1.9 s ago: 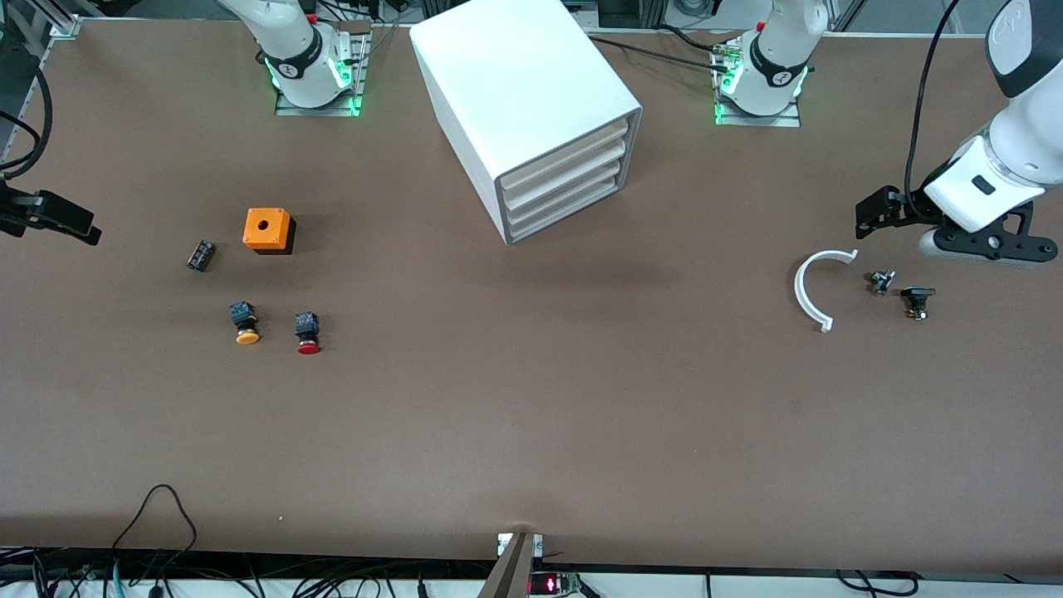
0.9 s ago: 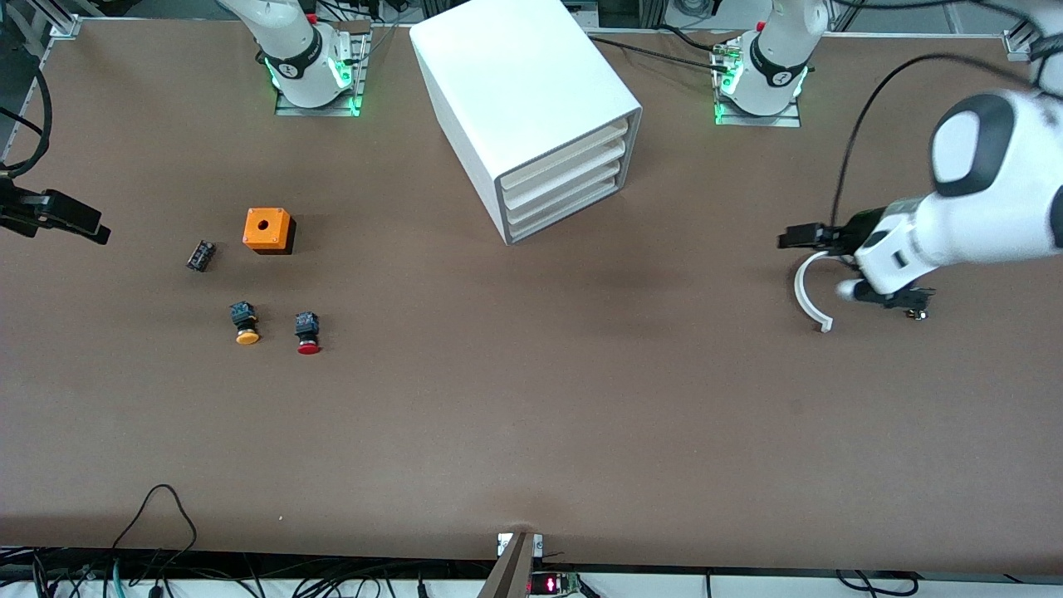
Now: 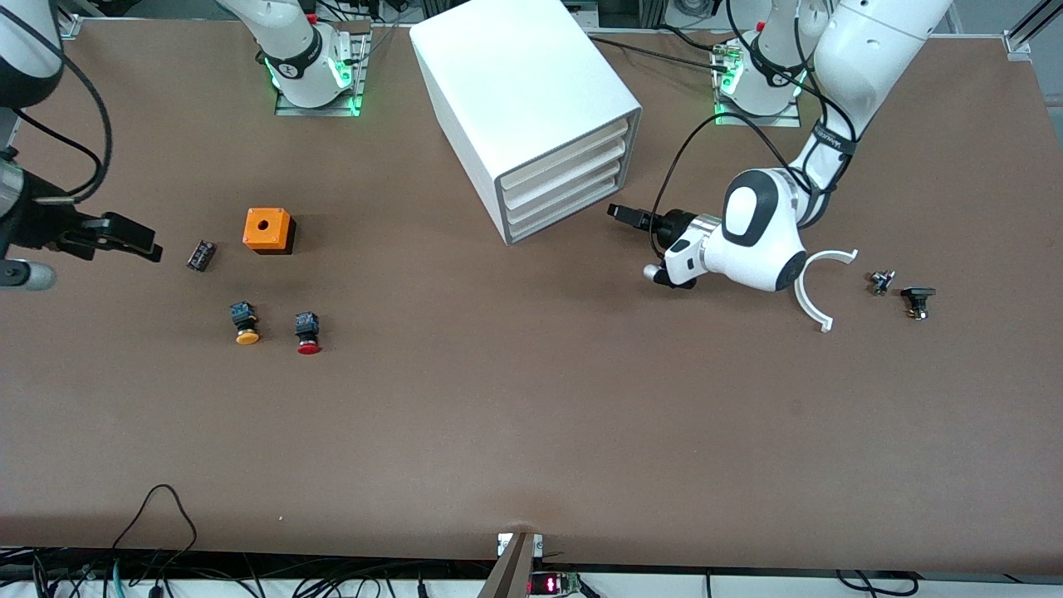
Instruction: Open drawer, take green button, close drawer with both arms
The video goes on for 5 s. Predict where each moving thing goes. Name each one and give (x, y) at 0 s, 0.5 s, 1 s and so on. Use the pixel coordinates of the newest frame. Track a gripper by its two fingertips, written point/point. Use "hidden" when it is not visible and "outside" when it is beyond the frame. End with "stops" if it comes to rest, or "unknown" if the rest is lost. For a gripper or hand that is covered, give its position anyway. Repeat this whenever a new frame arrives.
white bottom drawer: (541, 166) (541, 166) (541, 166) (572, 205) (582, 217) stops
robot's left gripper: (609, 209)/(637, 217) (588, 182)/(610, 193) (577, 179)/(591, 188) (614, 233)/(620, 236) (629, 252)/(642, 260) (718, 266)/(751, 290) (830, 239)/(883, 262) (881, 228)/(946, 242) (891, 234)/(955, 250) stops
robot's right gripper: (96, 254)/(157, 256) (175, 270)/(236, 264) (253, 285)/(312, 272) (328, 284)/(384, 264) (435, 289)/(484, 260) (525, 278)/(555, 237) (567, 268)/(576, 223) (570, 268)/(568, 225) (572, 262)/(568, 221) (572, 261)/(568, 220) (570, 258)/(567, 231)

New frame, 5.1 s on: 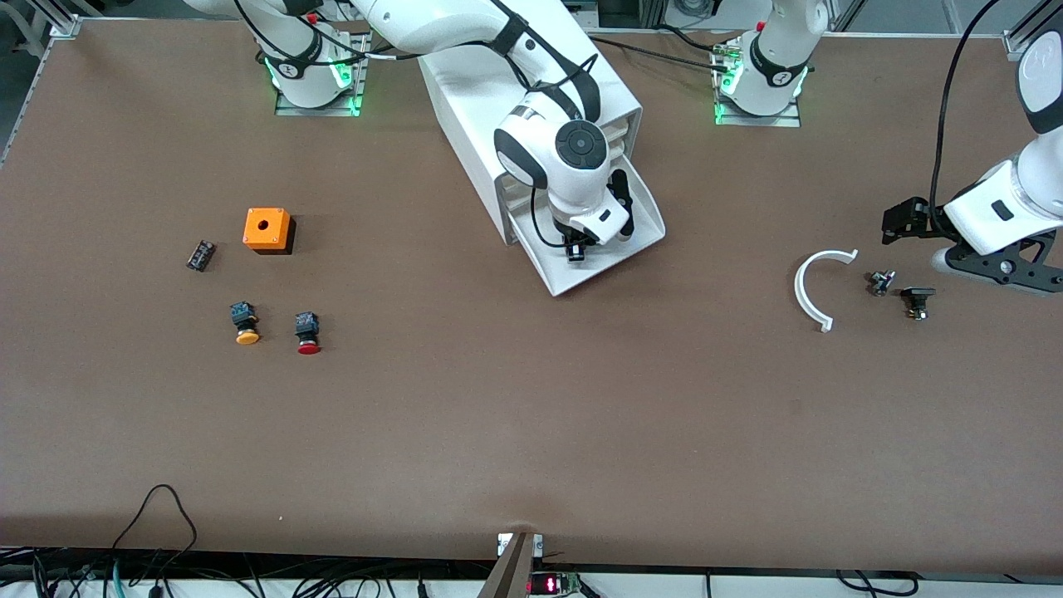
white bottom drawer: (583, 219) (583, 219) (583, 219) (583, 219) (583, 219) (583, 219) (583, 219) (583, 219) (583, 219) (575, 209) (541, 166)
green push button: hidden hidden (593, 243) (501, 287) (394, 331) hidden hidden (367, 306) stops
robot's left gripper: (886, 239)/(950, 254) (885, 240)/(949, 255) (885, 240)/(949, 254) (885, 241)/(948, 254) (863, 253)/(922, 261) (810, 285)/(864, 287) (752, 303)/(799, 301) (694, 308)/(736, 302) (655, 302)/(694, 293) (604, 262)/(644, 256) (560, 214)/(601, 211)
robot's right gripper: (571, 257)/(568, 233) (571, 255)/(569, 237) (576, 260)/(576, 241) (472, 306)/(486, 287) (349, 319)/(371, 310) (340, 306)/(360, 302) (351, 299)/(370, 297) (348, 302)/(379, 301) (336, 296)/(385, 298) (269, 276)/(326, 285) (126, 272)/(183, 287)

